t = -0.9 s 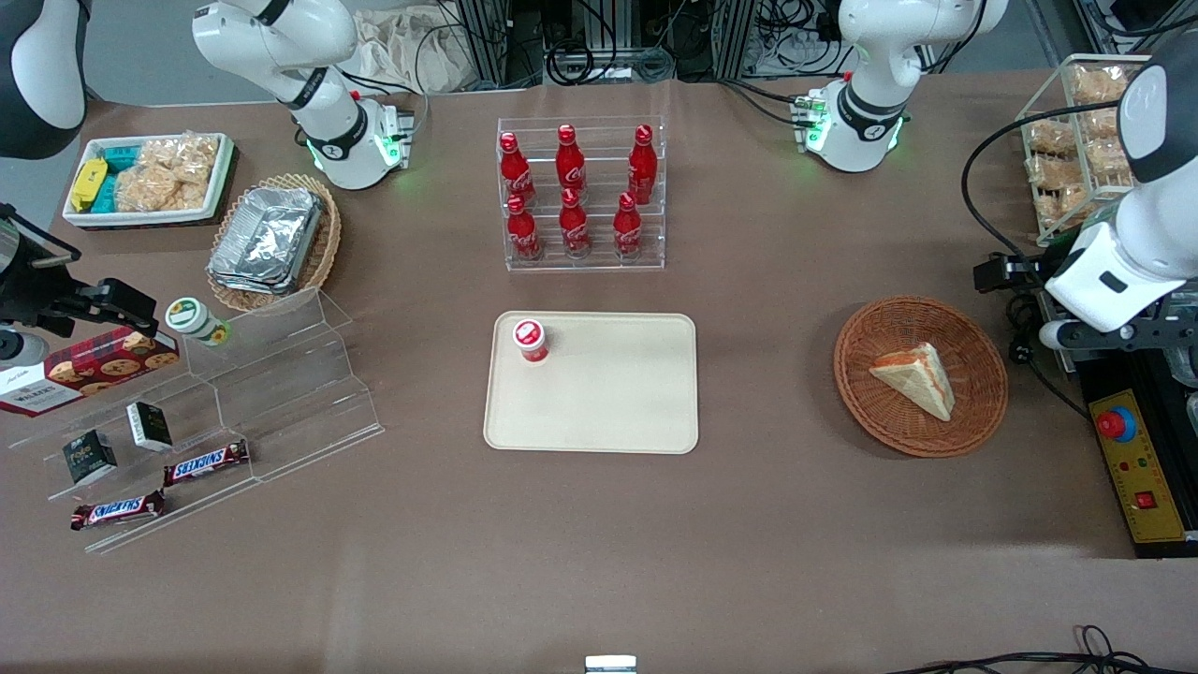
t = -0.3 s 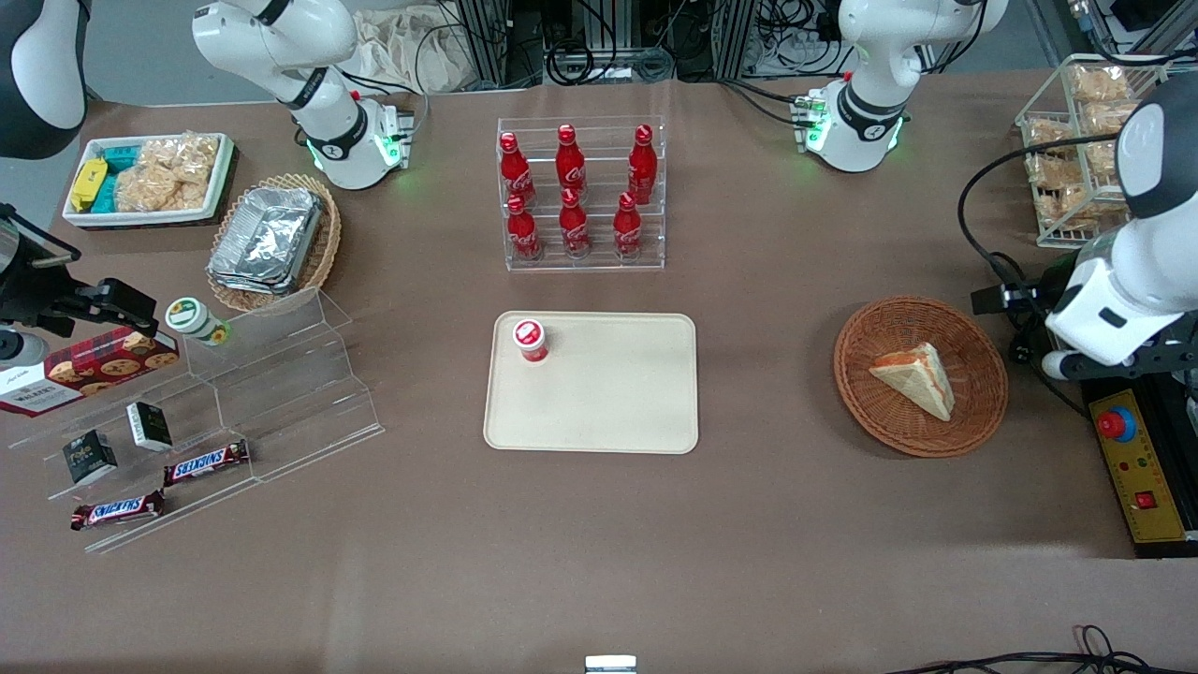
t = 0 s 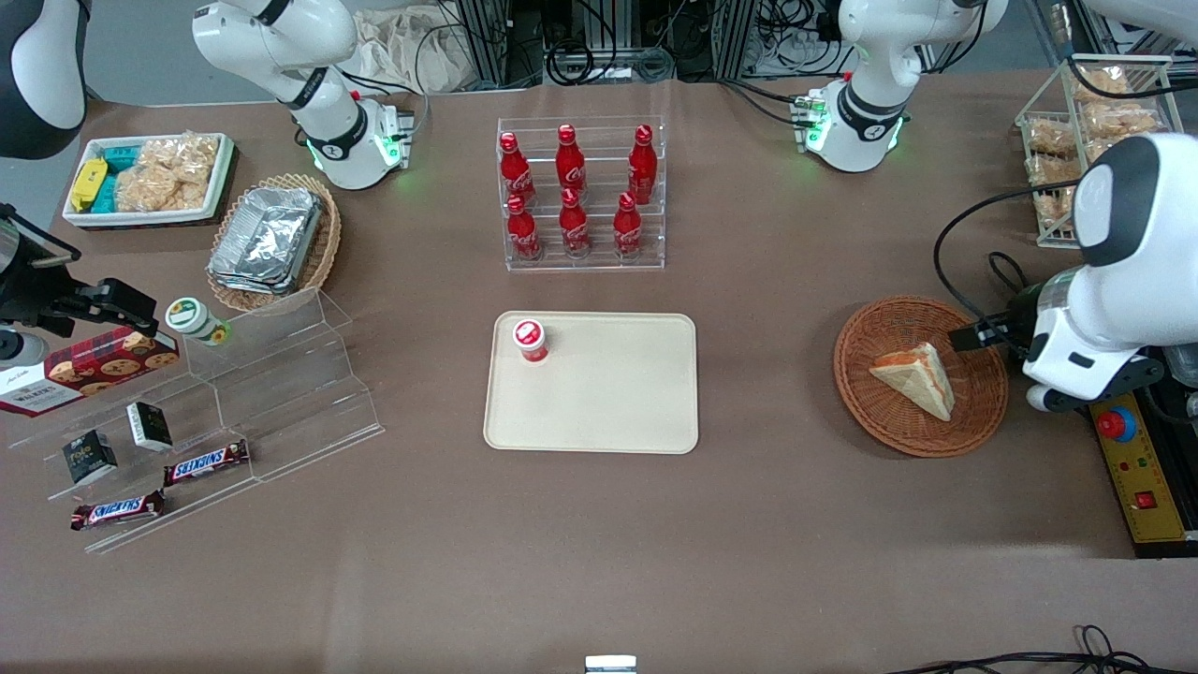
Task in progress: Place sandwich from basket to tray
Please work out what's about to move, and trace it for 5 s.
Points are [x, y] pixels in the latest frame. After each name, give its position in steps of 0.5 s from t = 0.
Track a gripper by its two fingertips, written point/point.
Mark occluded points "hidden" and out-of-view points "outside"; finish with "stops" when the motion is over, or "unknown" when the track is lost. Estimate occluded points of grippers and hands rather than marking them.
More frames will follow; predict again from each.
wrapped triangular sandwich: [917, 378] [917, 378] [917, 378] [917, 378] [908, 379] [871, 384] [833, 389] hidden hidden hidden [657, 401]
right gripper: [951, 333]/[955, 350] [927, 372]/[934, 391] [912, 376]/[919, 397] [908, 378]/[918, 400] [897, 379]/[910, 400] [858, 375]/[878, 388] [819, 370]/[846, 377] [706, 383]/[733, 387] [644, 396]/[672, 398] [664, 390]/[694, 393] [694, 378]/[726, 384]

